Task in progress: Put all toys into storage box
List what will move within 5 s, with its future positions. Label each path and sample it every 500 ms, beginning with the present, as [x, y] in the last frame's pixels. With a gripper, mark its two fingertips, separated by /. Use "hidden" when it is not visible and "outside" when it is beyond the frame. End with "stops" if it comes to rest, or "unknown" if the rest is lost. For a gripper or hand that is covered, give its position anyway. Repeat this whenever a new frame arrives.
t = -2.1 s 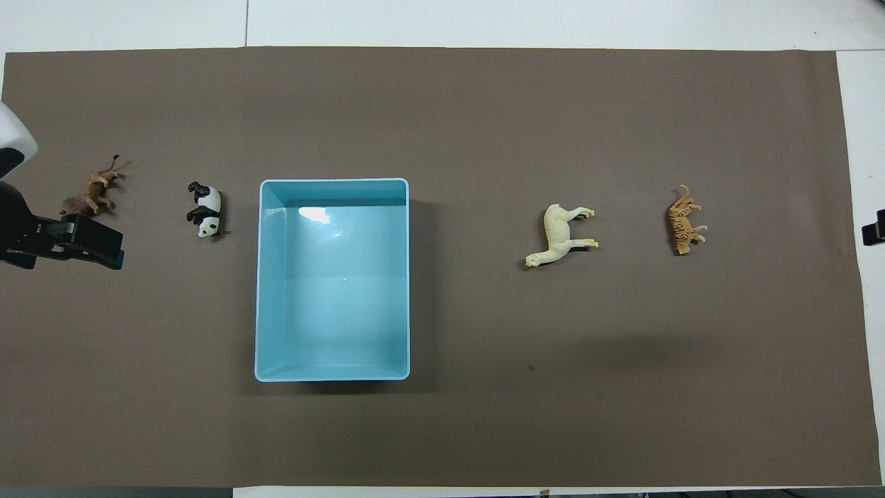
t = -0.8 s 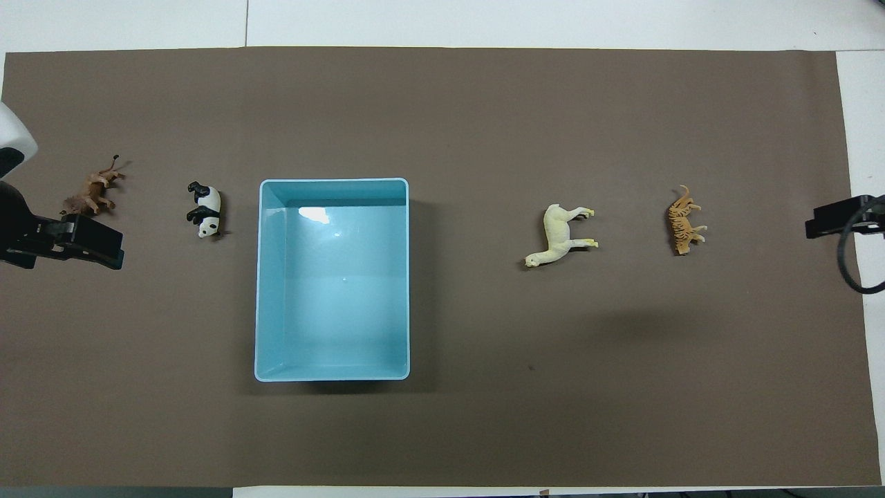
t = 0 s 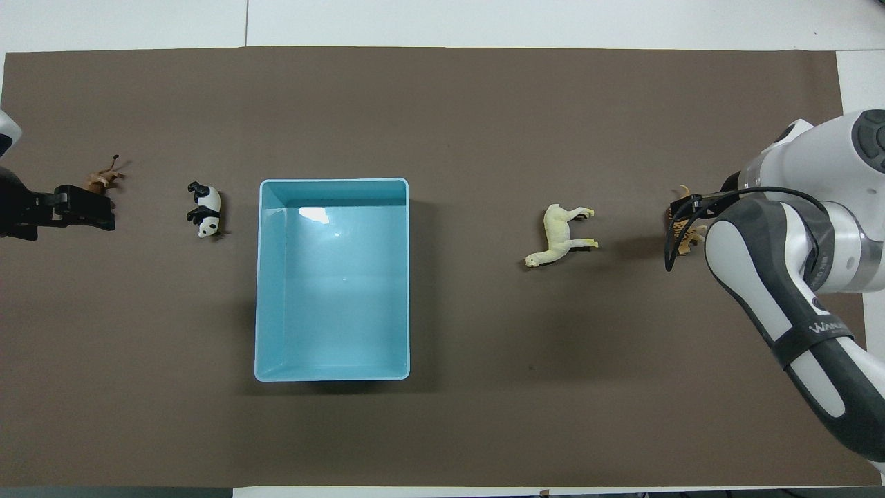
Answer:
toy panda: [205, 210] [205, 210] [205, 210] [205, 210] [203, 208] [207, 195] [270, 220] [368, 273] [387, 284] hidden hidden
orange toy tiger: [684, 223] [684, 223] [685, 223] [686, 222] [693, 216] [734, 212] [762, 222] [770, 237] [557, 270] hidden hidden
robot's left gripper: [106, 221]/[33, 231] [174, 190]/[118, 199] [207, 208]/[157, 216] [226, 212]/[179, 219] [221, 215]/[192, 219] [204, 193]/[175, 200] [317, 233]/[286, 247] [325, 246]/[271, 268] [133, 219]/[73, 229] [75, 179]/[18, 185] [104, 167]/[53, 172]
robot's right gripper: [732, 210]/[679, 215] [723, 218]/[673, 222] [713, 215]/[665, 220] [687, 219]/[670, 221] [690, 217]/[673, 219] [726, 207]/[707, 209] [782, 223]/[759, 225] [780, 229]/[756, 231] [573, 260]/[548, 257] [352, 305]/[330, 302] [347, 282]/[327, 279]

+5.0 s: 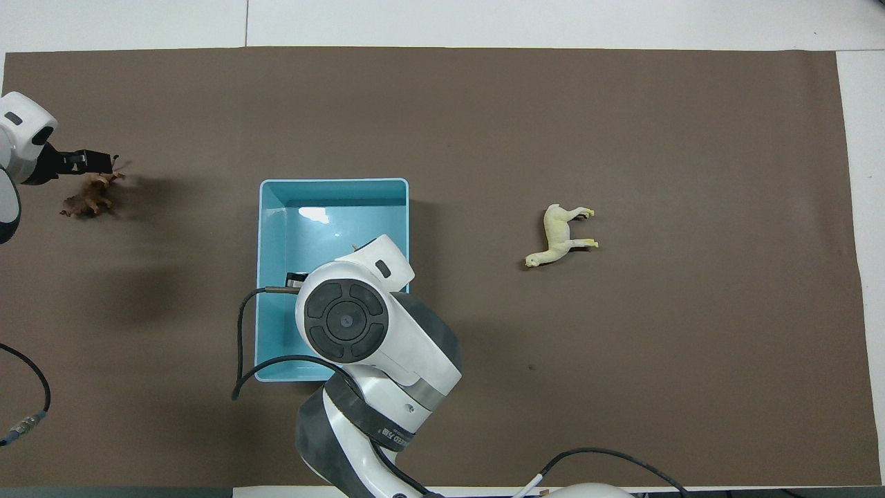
brown toy lion: [93, 194] [93, 194] [93, 194] [94, 190] [106, 184] [205, 200] [343, 271] [350, 305] [350, 308] hidden hidden
cream toy horse: [560, 235] hidden hidden [560, 235] [560, 235] [560, 235] [563, 234] [573, 229] [507, 219] [380, 241] [320, 271]
robot's left gripper: [103, 166]/[52, 171] [109, 177]/[57, 176] [121, 185]/[71, 183] [106, 184]/[86, 184] [107, 176]/[88, 178] [209, 176]/[191, 186] [354, 261]/[336, 272] [288, 238]/[237, 269] [127, 230]/[59, 244] [118, 229]/[48, 237] [108, 247]/[35, 252]
robot's right gripper: [348, 284]/[328, 281] [384, 290]/[330, 277] [515, 238]/[457, 222] [588, 222]/[536, 216] [581, 228]/[532, 227] [579, 223]/[531, 224] [578, 217]/[549, 217] [578, 218]/[554, 218] [557, 195]/[525, 192] [366, 219]/[333, 211] [335, 260]/[296, 247]

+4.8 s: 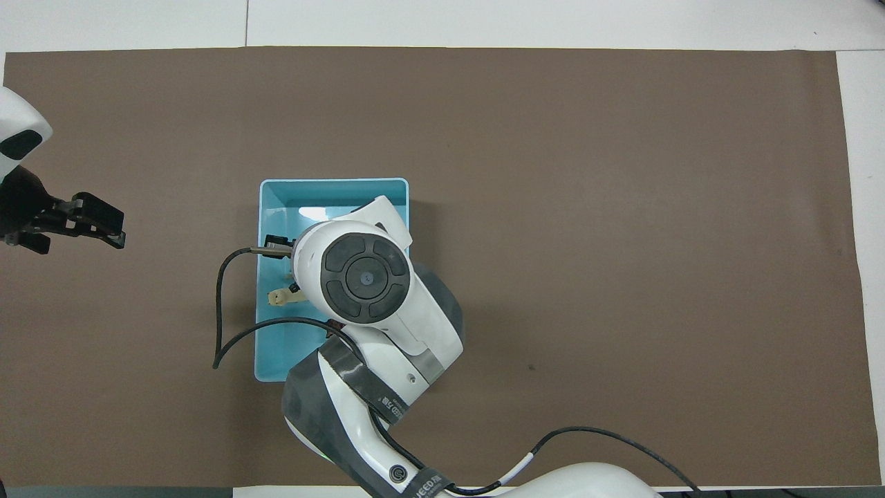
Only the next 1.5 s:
cream toy horse: [314, 268] [327, 274] stops
robot's right gripper: [329, 253]/[299, 247] [348, 261]/[292, 237] [506, 187]/[440, 165] [755, 130]/[687, 136]

